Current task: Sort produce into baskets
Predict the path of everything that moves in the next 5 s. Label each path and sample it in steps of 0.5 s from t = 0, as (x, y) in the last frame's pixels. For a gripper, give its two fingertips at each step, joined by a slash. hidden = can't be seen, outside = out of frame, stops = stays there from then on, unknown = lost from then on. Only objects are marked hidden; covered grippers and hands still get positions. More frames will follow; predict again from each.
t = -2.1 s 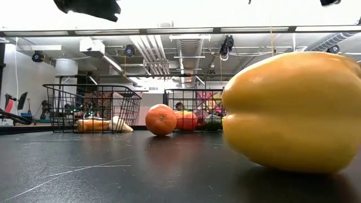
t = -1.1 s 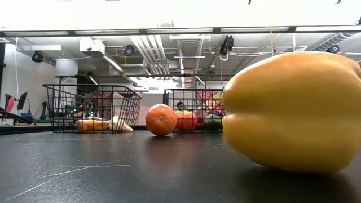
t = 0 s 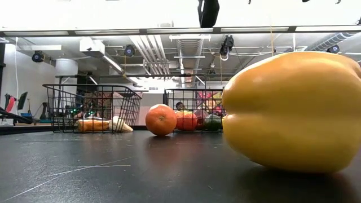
small red fruit: hidden hidden hidden hidden hidden hidden hidden (115, 43) (122, 52) (128, 62) (165, 63)
left gripper: outside outside outside outside outside outside outside (116, 45)/(120, 40) (121, 55)/(126, 49) (127, 65)/(132, 58) (168, 66)/(171, 60)
right gripper: outside outside outside outside (176, 0)/(183, 0) outside (195, 0)/(199, 0) (189, 0)/(195, 0) (189, 1)/(195, 0) (189, 1)/(195, 0) (191, 3)/(197, 0)

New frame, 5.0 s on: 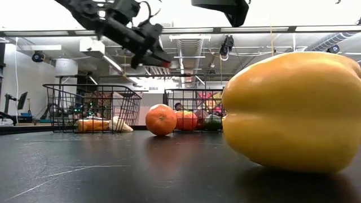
small red fruit: (165, 63) (187, 81) hidden hidden hidden hidden hidden hidden hidden hidden hidden
left gripper: (168, 66)/(171, 60) (182, 78)/(190, 76) (179, 65)/(188, 60) (158, 46)/(164, 37) (136, 28)/(140, 14) (123, 16)/(125, 1) (123, 16)/(126, 1) (124, 18)/(127, 3) (128, 24)/(132, 11) (131, 27)/(135, 16) (132, 26)/(136, 14)
right gripper: (191, 3)/(197, 0) (196, 5)/(201, 0) (198, 3)/(203, 0) (261, 33)/(264, 28) (323, 64)/(325, 56) (360, 91)/(360, 84) (360, 119)/(360, 120) (360, 132)/(360, 136) (360, 120)/(360, 123) (360, 99)/(360, 100) (354, 121)/(360, 126)

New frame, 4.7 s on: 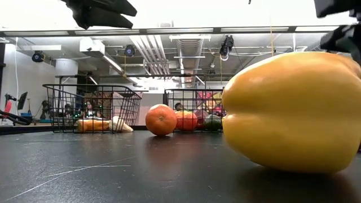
green chili pepper: hidden hidden hidden hidden (237, 4) (218, 2) (205, 2) (200, 2) (175, 7) (130, 23) (101, 54)
left gripper: (132, 26)/(136, 14) (132, 26)/(136, 14) (141, 17)/(143, 9) (150, 9)/(150, 4) (158, 0)/(159, 0) outside outside outside (158, 0)/(162, 0) (135, 11)/(140, 10) (113, 45)/(113, 43)
right gripper: (360, 104)/(360, 107) (350, 133)/(360, 138) (315, 85)/(320, 89) (280, 38)/(280, 39) (237, 0)/(232, 0) outside outside outside outside outside outside

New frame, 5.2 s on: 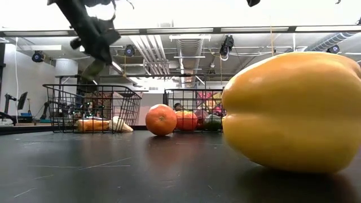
green chili pepper: (95, 68) (94, 83) (94, 98) (94, 112) hidden hidden hidden hidden hidden hidden hidden
left gripper: (109, 64)/(105, 60) (109, 79)/(107, 75) (109, 94)/(108, 91) (109, 109)/(110, 107) (118, 80)/(123, 79) (116, 46)/(120, 40) (112, 37)/(113, 29) (107, 35)/(105, 24) (107, 28)/(101, 14) (111, 3)/(108, 0) (115, 5)/(112, 0)
right gripper: outside outside outside (208, 2)/(211, 0) (208, 4)/(211, 0) (208, 9)/(215, 0) (228, 23)/(234, 12) (252, 39)/(257, 28) (297, 51)/(307, 20) (303, 48)/(316, 8) (284, 63)/(305, 14)

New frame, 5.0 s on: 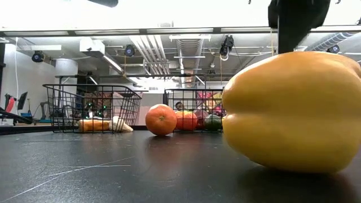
yellow bell pepper: (297, 112) (297, 112) (297, 112) (297, 112) (275, 97) (192, 32) (139, 1) (134, 0) hidden hidden hidden
right gripper: (284, 63)/(305, 14) (273, 76)/(293, 8) (269, 89)/(286, 39) (270, 100)/(283, 94) (255, 88)/(260, 88) (220, 39)/(212, 36) outside outside outside outside outside

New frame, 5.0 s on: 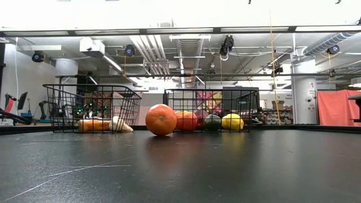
yellow bell pepper: hidden hidden (150, 0) (135, 2) (127, 15) (105, 62) (108, 93) (110, 98) (122, 116) stops
left gripper: outside outside outside outside (119, 11)/(132, 10) (98, 54)/(110, 57) (111, 90)/(108, 85) (113, 95)/(111, 89) (113, 95)/(110, 89) (115, 55)/(123, 51) (105, 30)/(112, 21)

